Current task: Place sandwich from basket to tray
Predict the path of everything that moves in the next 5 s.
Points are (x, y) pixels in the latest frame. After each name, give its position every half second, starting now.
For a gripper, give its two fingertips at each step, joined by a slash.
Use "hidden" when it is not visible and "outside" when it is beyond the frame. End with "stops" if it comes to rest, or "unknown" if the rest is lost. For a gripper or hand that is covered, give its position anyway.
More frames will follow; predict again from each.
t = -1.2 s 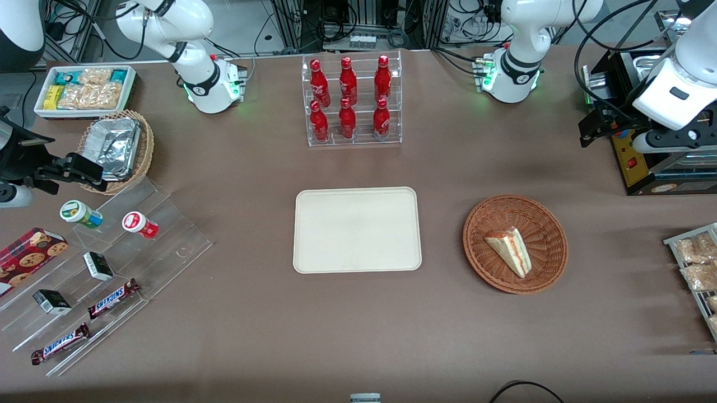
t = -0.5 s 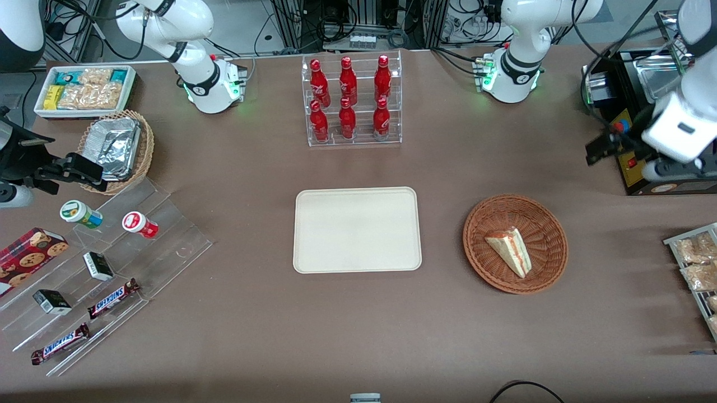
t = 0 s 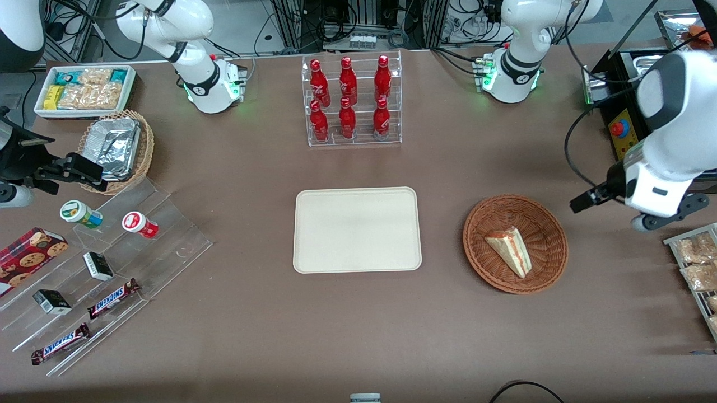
wrapped triangular sandwich: (510, 250) (510, 250) (510, 250) (510, 250) (510, 250) (510, 252) (508, 250) (462, 250) (404, 243) (377, 233) (368, 230)
gripper: (574, 208)/(608, 193) (545, 236)/(569, 215) (513, 253)/(535, 231) (507, 256)/(529, 235) (504, 254)/(526, 234) (505, 249)/(514, 240) (508, 244)/(512, 240) (462, 239)/(467, 237) (393, 228)/(398, 227) (375, 221)/(379, 220) (364, 219)/(369, 219)

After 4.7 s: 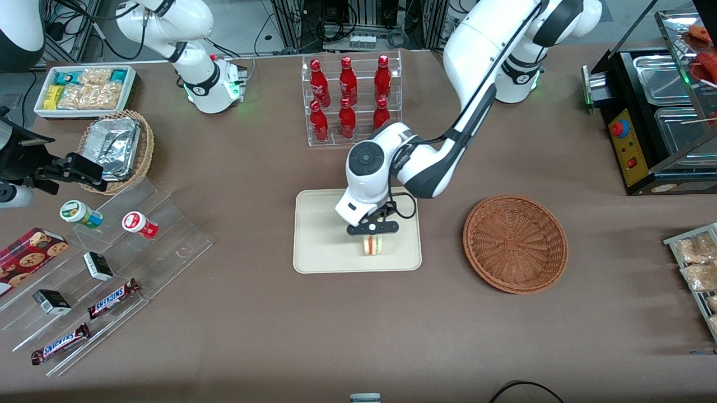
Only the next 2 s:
gripper: (370, 220)/(375, 220) (363, 219)/(370, 219) (350, 219)/(380, 216) (418, 218)/(453, 203) (505, 220)/(544, 204)

